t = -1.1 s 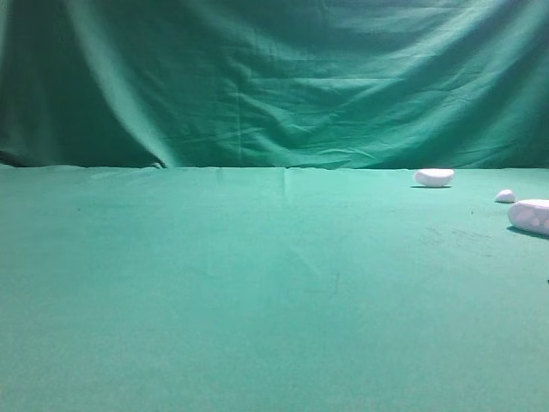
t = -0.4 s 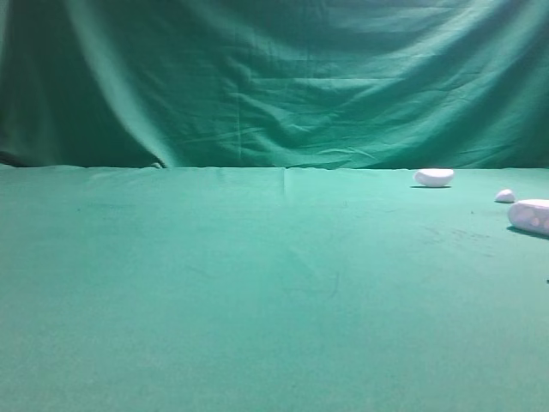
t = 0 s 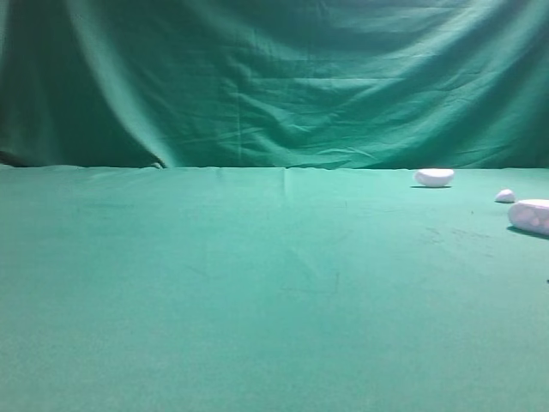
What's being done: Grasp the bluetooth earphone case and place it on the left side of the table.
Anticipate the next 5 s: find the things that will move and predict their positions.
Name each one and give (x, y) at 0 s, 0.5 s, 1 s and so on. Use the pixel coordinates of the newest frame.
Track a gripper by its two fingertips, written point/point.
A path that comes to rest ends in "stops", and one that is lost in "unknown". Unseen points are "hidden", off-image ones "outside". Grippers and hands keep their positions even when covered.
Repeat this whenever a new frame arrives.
white earphone case: (536, 217) (536, 217) (536, 217) (536, 217) (536, 217) (525, 206) (468, 151) (412, 95) (193, 108) (45, 188) (30, 204)
black robot gripper: outside outside outside outside outside (516, 191)/(539, 185) (456, 146)/(490, 139) (396, 102)/(441, 93) (177, 120)/(228, 115) (24, 204)/(86, 196) (6, 159)/(81, 159)

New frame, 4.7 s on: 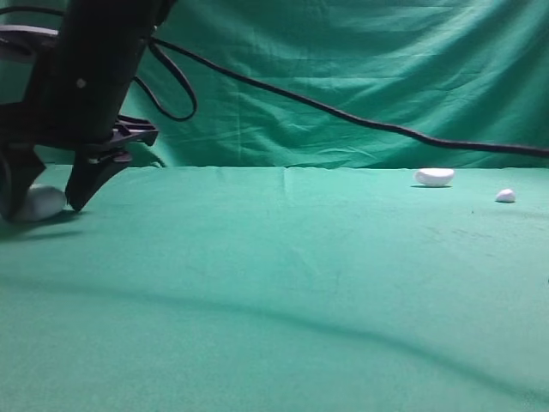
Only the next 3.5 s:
black robot gripper: (9, 219)/(75, 210) (4, 112)/(86, 119) outside outside outside outside outside outside

